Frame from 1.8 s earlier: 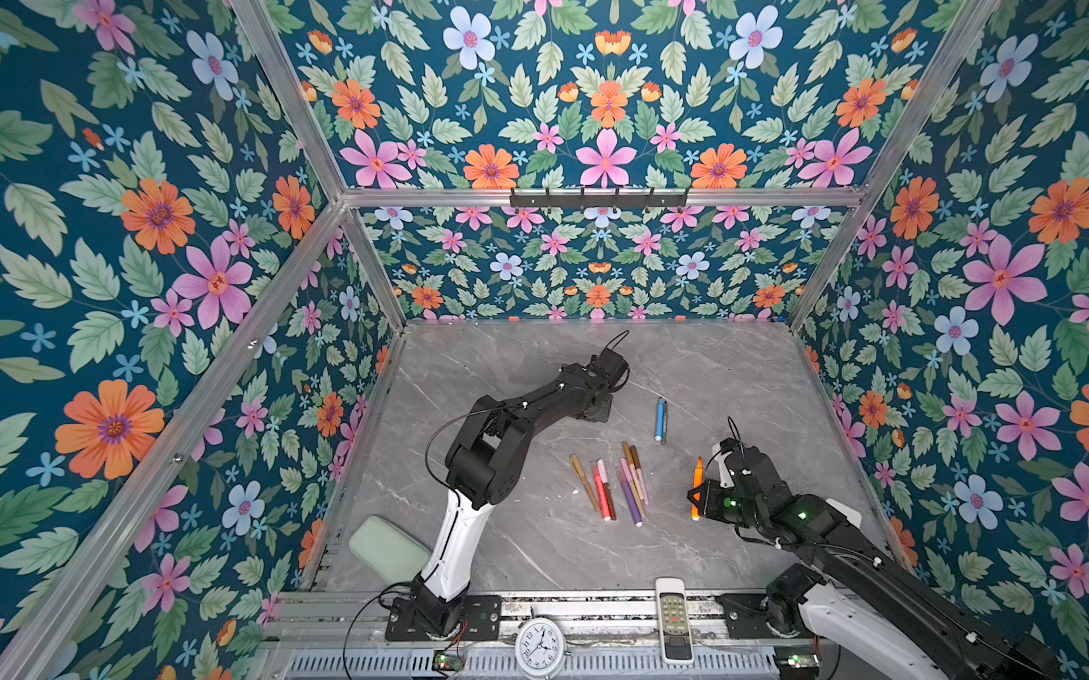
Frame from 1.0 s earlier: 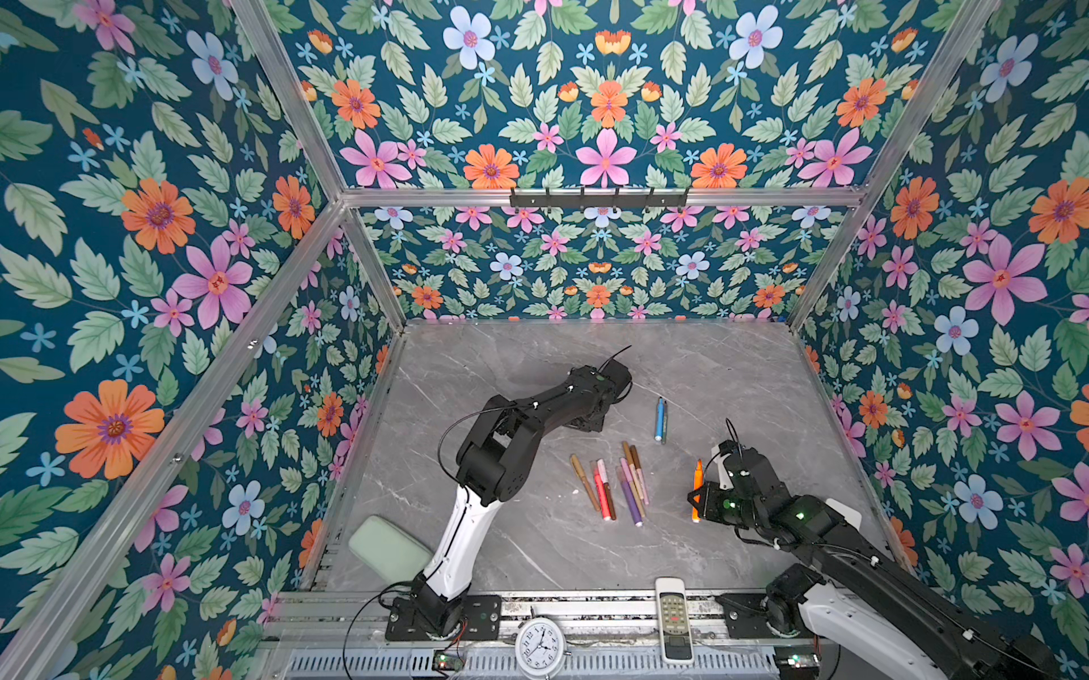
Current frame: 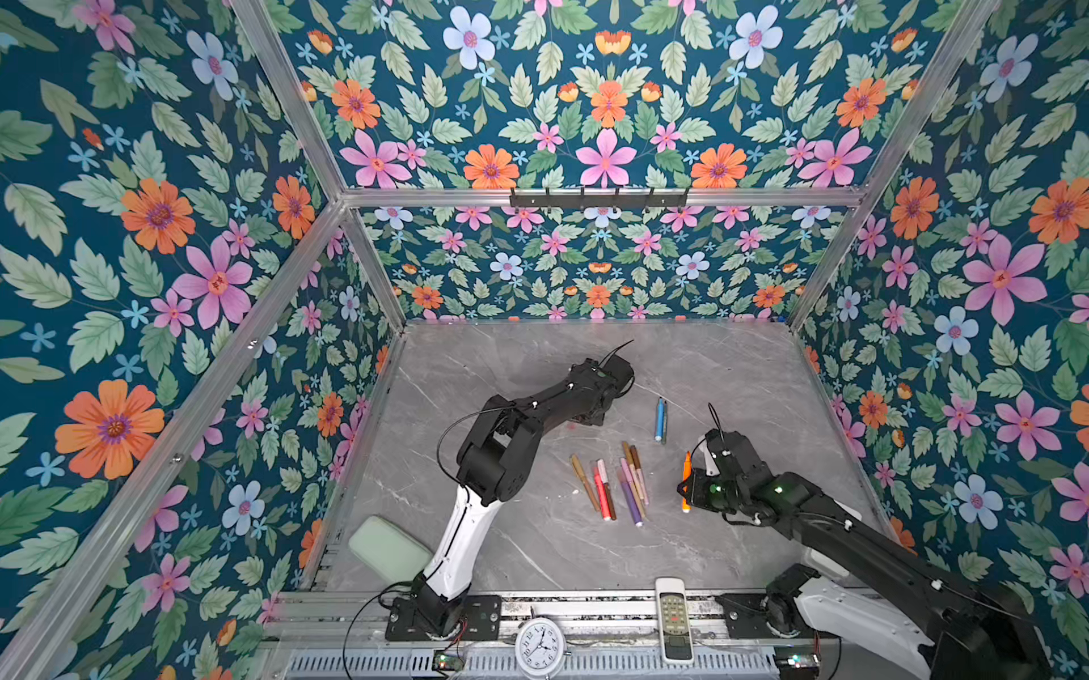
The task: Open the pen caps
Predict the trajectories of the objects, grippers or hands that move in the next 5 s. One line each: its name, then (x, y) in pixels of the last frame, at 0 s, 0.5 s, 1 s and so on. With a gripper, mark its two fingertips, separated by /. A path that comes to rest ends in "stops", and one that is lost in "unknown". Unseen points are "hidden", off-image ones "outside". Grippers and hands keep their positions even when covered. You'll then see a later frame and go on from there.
orange highlighter: (686, 483) (657, 425) stops
robot's left gripper: (569, 412)/(576, 414) (553, 407)/(565, 408) (541, 431)/(551, 432) (543, 430)/(553, 431) (543, 431)/(553, 432) (545, 432)/(554, 433) (549, 433)/(559, 434) (549, 435)/(558, 435) (548, 435)/(557, 436) (548, 439)/(557, 439) (525, 430)/(542, 431)
robot's right gripper: (679, 489)/(683, 490) (653, 432)/(657, 433) (653, 422)/(657, 422) (652, 423)/(659, 423) (652, 422)/(665, 422) (679, 428)/(693, 429) (698, 440)/(707, 445) (691, 434)/(693, 435) (678, 430)/(686, 432) (666, 440)/(675, 441) (620, 486)/(630, 483)

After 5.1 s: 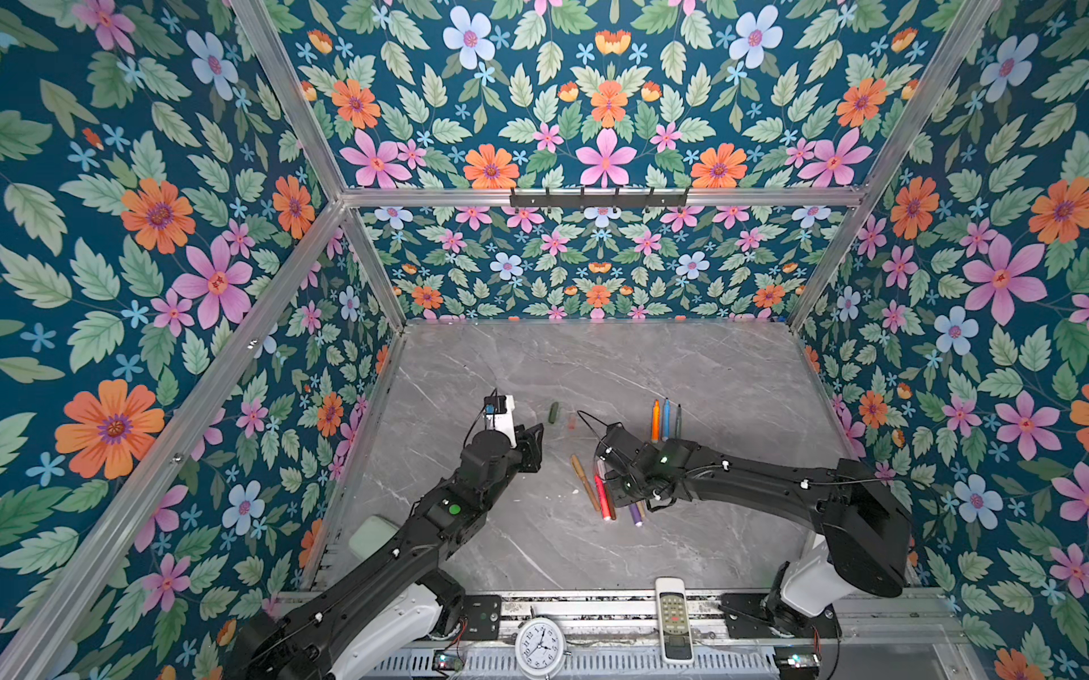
tan pen: (584, 481) (584, 481) hidden hidden hidden hidden (599, 462) (601, 462) (606, 461) (610, 461) (634, 461)
tan pen cap: (575, 462) (575, 462) hidden hidden hidden hidden (590, 444) (593, 442) (598, 439) (603, 436) hidden
robot's left gripper: (525, 428)/(542, 428) (499, 432)/(540, 426) (486, 432)/(525, 424) (478, 436)/(513, 428) (478, 436)/(511, 429) (475, 440)/(508, 433) (519, 441)/(548, 437) (577, 437)/(595, 431) (593, 435)/(603, 430) (608, 433)/(609, 433) (611, 425)/(613, 425)
robot's right gripper: (616, 488)/(625, 485) (597, 498)/(607, 494) (590, 499)/(600, 496) (586, 502)/(595, 498) (582, 501)/(590, 497) (583, 505)/(587, 504) (601, 484)/(603, 483) (612, 485)/(614, 485) (612, 485)/(614, 484) (614, 480)/(616, 479) (616, 476)/(616, 476)

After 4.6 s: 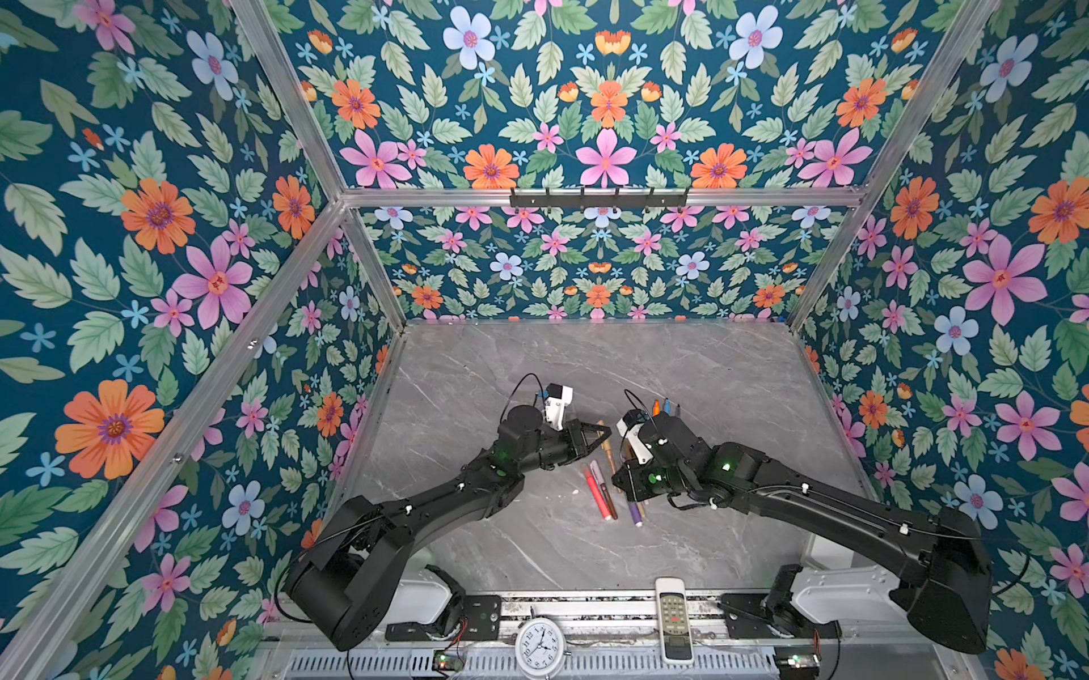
tan pen: (611, 461) (639, 461) (668, 462) (696, 462) (696, 462) (697, 461) (695, 449) (688, 428) (684, 429) stops
tan pen cap: (604, 435) hidden hidden hidden hidden hidden (551, 411) stops
robot's left gripper: (609, 432)/(610, 432) (612, 424)/(613, 423) (563, 369)/(566, 368) (543, 403)/(546, 403) (546, 409)/(549, 409) (543, 409)/(556, 409) (536, 396)/(549, 395) (509, 430)/(524, 430) (505, 439)/(522, 439) stops
robot's right gripper: (615, 479)/(618, 478) (616, 477)/(619, 477) (653, 491)/(655, 491) (687, 480)/(689, 481) (686, 479)/(689, 479) (690, 480)/(692, 481) (690, 462)/(693, 463) (687, 436)/(689, 437) (681, 441)/(691, 445) (678, 433)/(690, 440) (676, 430)/(680, 433)

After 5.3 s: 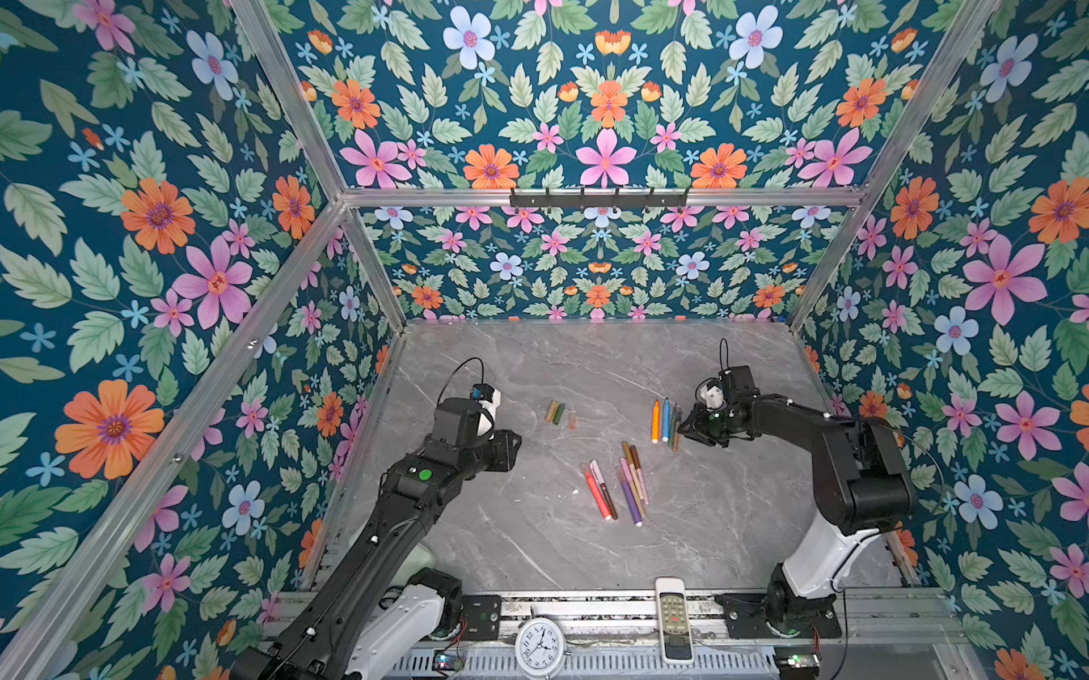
reddish-brown pen: (606, 491) (606, 491) (606, 491) (606, 491) hidden hidden (589, 469) (561, 472) (563, 469) (571, 466) (573, 468)
pink pen cap: (596, 471) (596, 471) (596, 471) (596, 471) hidden (596, 459) (581, 448) (551, 448) (555, 445) (565, 442) (567, 444)
robot's left gripper: (506, 440)/(522, 441) (503, 436)/(518, 437) (501, 436)/(517, 437) (499, 436)/(515, 437) (499, 437)/(516, 437) (500, 437)/(516, 437) (517, 444)/(533, 445) (535, 452)/(551, 454) (550, 449)/(562, 448) (566, 432)/(570, 431) (569, 435)/(575, 433)
robot's right gripper: (680, 430)/(686, 433) (668, 469)/(676, 471) (641, 501)/(649, 501) (606, 499)/(614, 498) (608, 509)/(613, 508) (618, 492)/(621, 492) (597, 490)/(599, 489) (564, 492)/(566, 492) (563, 485)/(565, 484) (574, 485)/(576, 484) (576, 484)/(577, 483)

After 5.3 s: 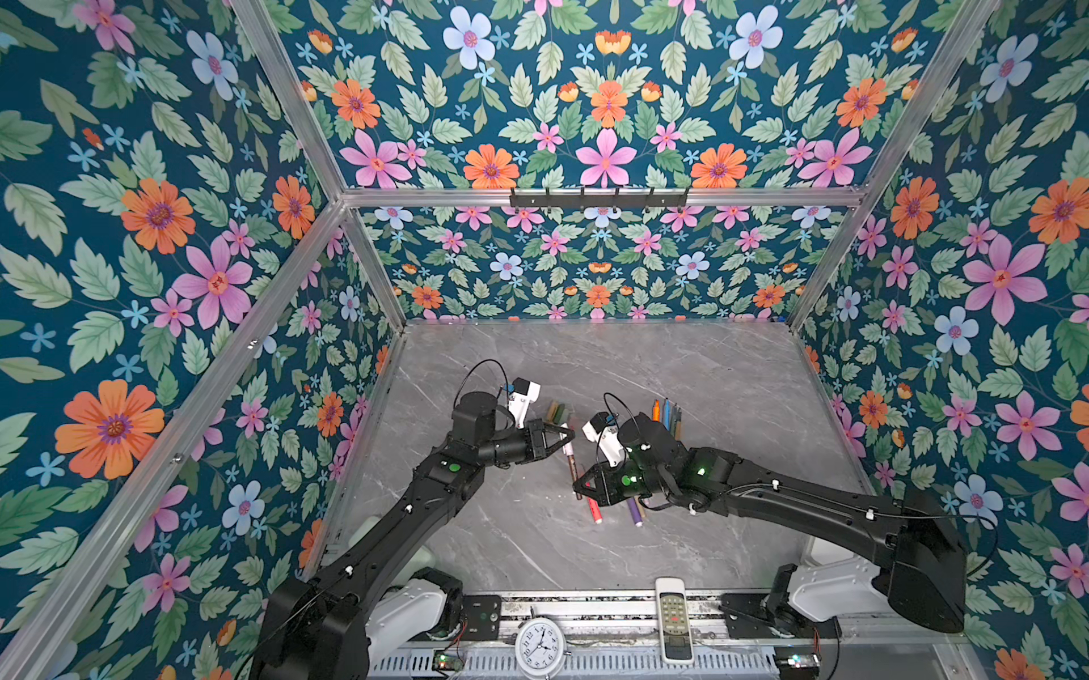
reddish-brown pen: (573, 469) (573, 471) (580, 462) (660, 462) (704, 437) (694, 435) (686, 433) stops
pink pen cap: (568, 444) (567, 445) (567, 411) (558, 386) hidden hidden (537, 403) (541, 406) stops
robot's left gripper: (573, 435)/(574, 435) (573, 437)/(574, 437) (570, 401)/(572, 400) (560, 379)/(563, 378) (538, 392)/(541, 392) (535, 398)/(538, 398) (538, 397)/(541, 397) (542, 399)/(545, 399) (543, 405)/(548, 405) stops
robot's right gripper: (576, 485)/(577, 484) (569, 475)/(579, 473) (577, 476)/(579, 476) (655, 461)/(657, 462) (697, 439)/(698, 441) (688, 437)/(690, 439) (680, 431)/(689, 437) (688, 437)/(698, 443) (693, 460)/(703, 466) (694, 465)/(704, 471) (697, 472)/(706, 477)

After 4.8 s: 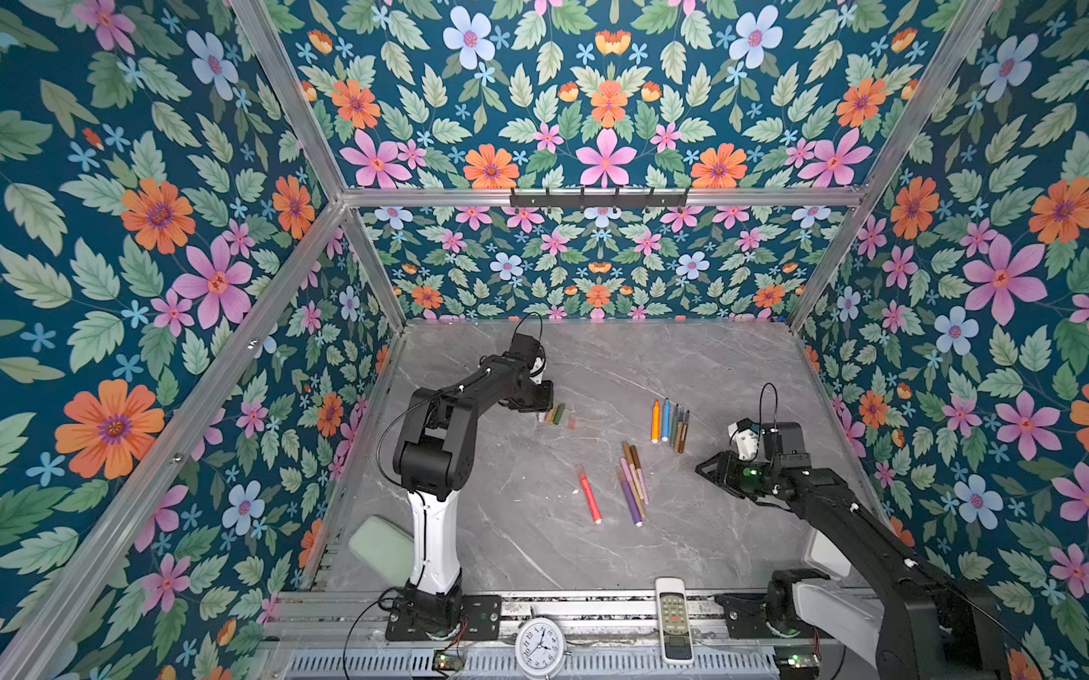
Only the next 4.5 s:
robot's right gripper: (696, 469)/(706, 475) (697, 474)/(706, 480) (696, 476)/(706, 482) (696, 476)/(705, 482) (679, 480)/(689, 483) (641, 479)/(650, 479) (650, 485)/(658, 484) (637, 468)/(648, 467) (646, 490)/(657, 489) (643, 488)/(654, 487)

